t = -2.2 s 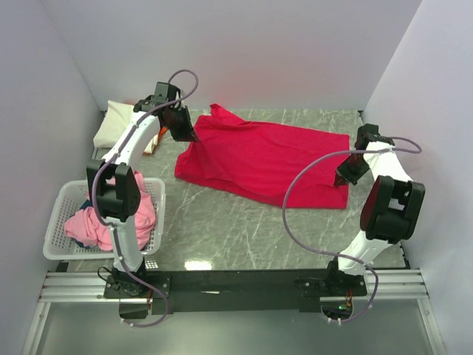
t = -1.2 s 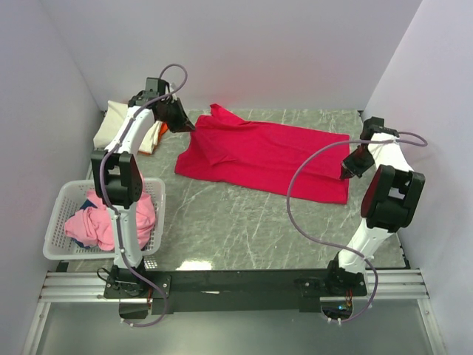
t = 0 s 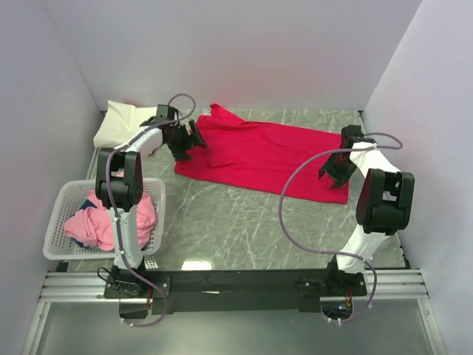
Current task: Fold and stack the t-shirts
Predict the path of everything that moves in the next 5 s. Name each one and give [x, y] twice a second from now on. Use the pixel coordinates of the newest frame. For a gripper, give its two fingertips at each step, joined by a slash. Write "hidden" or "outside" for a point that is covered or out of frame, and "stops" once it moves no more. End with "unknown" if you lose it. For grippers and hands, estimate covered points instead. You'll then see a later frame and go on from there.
red t-shirt: [260, 157] [259, 159] [256, 168] [255, 175] stops
robot's left gripper: [192, 158]/[207, 148] [189, 167]/[205, 157] [181, 179]/[199, 170] [180, 183]/[200, 175] [194, 188]/[205, 185] [200, 193]/[209, 192] [206, 190]/[212, 189] [213, 185]/[213, 185] [218, 177]/[218, 177] [222, 175]/[222, 175] [225, 171]/[225, 171]
robot's right gripper: [320, 180]/[330, 187] [320, 193]/[330, 201] [320, 208]/[330, 217] [320, 214]/[330, 222] [320, 208]/[329, 217] stops

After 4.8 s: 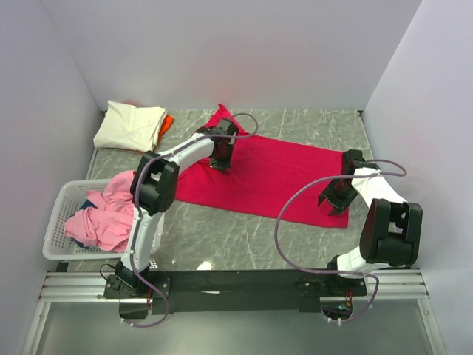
red t-shirt: [255, 175] [255, 175] [255, 175] [255, 175] [255, 175] [255, 175] [254, 180] [257, 193] [262, 202] stops
robot's left gripper: [224, 173]/[224, 173] [227, 169]/[227, 169] [230, 170]/[230, 170] [226, 166]/[238, 168] [216, 146]/[237, 146] [191, 171]/[210, 166] [186, 184]/[205, 179] [187, 197]/[206, 193] [190, 209]/[210, 206] [198, 166]/[219, 161] [201, 150]/[219, 143]
robot's right gripper: [319, 206]/[329, 214] [319, 206]/[328, 214] [319, 206]/[328, 214] [319, 206]/[329, 214] [313, 190]/[323, 198] [301, 191]/[310, 198] [300, 200]/[308, 207] [303, 214]/[311, 223] [311, 224]/[319, 233] [331, 186]/[341, 195] [352, 181]/[359, 188]

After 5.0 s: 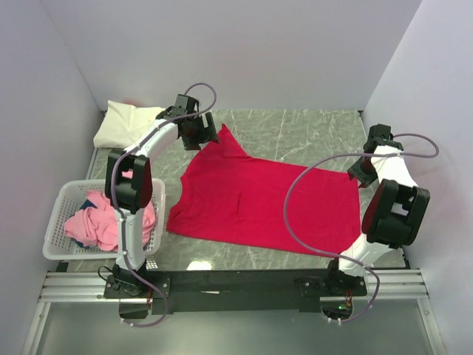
red t-shirt: [262, 202] [262, 202] [262, 202] [262, 202] [262, 202] [262, 202] [262, 202] [262, 202] [261, 192] [260, 187] [262, 188]
robot's left gripper: [201, 148]/[219, 142] [208, 137]/[224, 131] [211, 135]/[227, 127] [213, 135]/[227, 127] [217, 131]/[228, 123] [225, 130]/[231, 124] [225, 129]/[228, 126] [228, 123]/[228, 123] [217, 118]/[217, 118] [208, 111]/[208, 111] [204, 133]/[204, 133]
robot's right gripper: [353, 180]/[360, 186] [357, 175]/[363, 181] [353, 177]/[359, 182] [354, 178]/[356, 180] [354, 178]/[355, 179] [353, 178]/[354, 179] [352, 178]/[352, 178] [352, 178]/[352, 178] [355, 167]/[355, 167] [346, 148]/[346, 148] [348, 164]/[348, 164]

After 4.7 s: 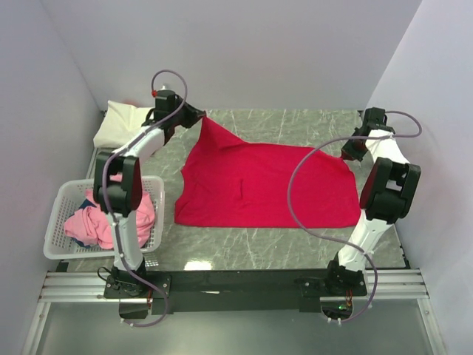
red t-shirt: [260, 184] [264, 191] [264, 196] stops
robot's left gripper: [205, 114]/[205, 114] [204, 149]/[204, 149] [198, 168]/[198, 168] [194, 172]/[194, 172] [189, 192]/[198, 183] [216, 195]/[226, 194] [212, 211]/[223, 211] [220, 200]/[220, 200] [210, 183]/[212, 183] [201, 172]/[214, 173] [206, 178]/[217, 177]
robot's right gripper: [343, 158]/[343, 158] [353, 167]/[353, 167] [356, 181]/[356, 181] [356, 188]/[357, 189] [339, 162]/[351, 170] [315, 174]/[325, 180] [317, 173]/[328, 179] [316, 175]/[326, 181] [310, 175]/[321, 180] stops

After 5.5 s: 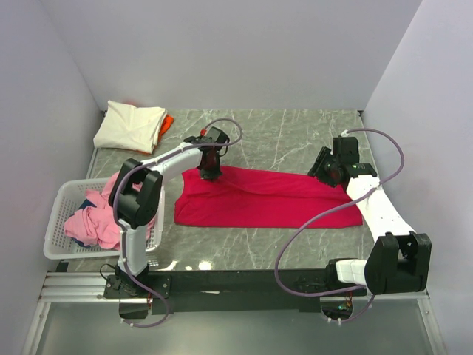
robot's left gripper: [214, 181]/[214, 181] [220, 192]/[220, 192] [225, 216]/[235, 213] [202, 214]/[217, 209] [188, 219]/[202, 214] [189, 219]/[199, 215] [188, 171]/[205, 163] [178, 170]/[193, 161] [183, 162]/[194, 155] [186, 165]/[195, 158] [189, 164]/[192, 162]
robot's right gripper: [310, 173]/[320, 179] [310, 181]/[321, 187] [309, 196]/[319, 201] [278, 204]/[288, 206] [242, 216]/[251, 216] [238, 211]/[247, 211] [290, 180]/[300, 185] [336, 179]/[345, 186] [345, 179]/[354, 186] [351, 183]/[359, 190] [352, 181]/[357, 186]

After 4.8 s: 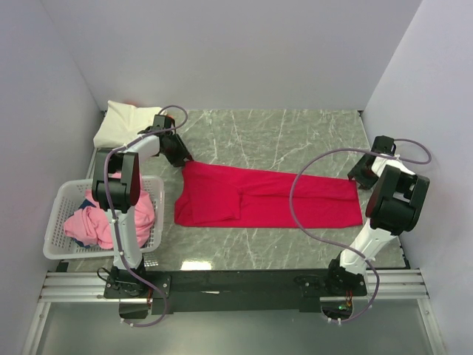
red t-shirt: [264, 197] [264, 196] [264, 194] [258, 186] stops
robot's left gripper: [188, 164]/[193, 160] [190, 164]/[190, 164] [188, 162]/[188, 162] [189, 146]/[190, 145] [180, 143]/[193, 135] [198, 150]/[212, 143] [199, 153]/[212, 146] [199, 159]/[212, 152] [197, 165]/[210, 159] stops
robot's right gripper: [351, 180]/[360, 187] [355, 183]/[355, 183] [356, 180]/[356, 180] [352, 180]/[352, 180] [353, 170]/[360, 174] [348, 172]/[355, 177] [345, 179]/[351, 183] [342, 185]/[346, 188] [342, 193]/[345, 195] [344, 197]/[347, 199] [347, 197]/[352, 200]

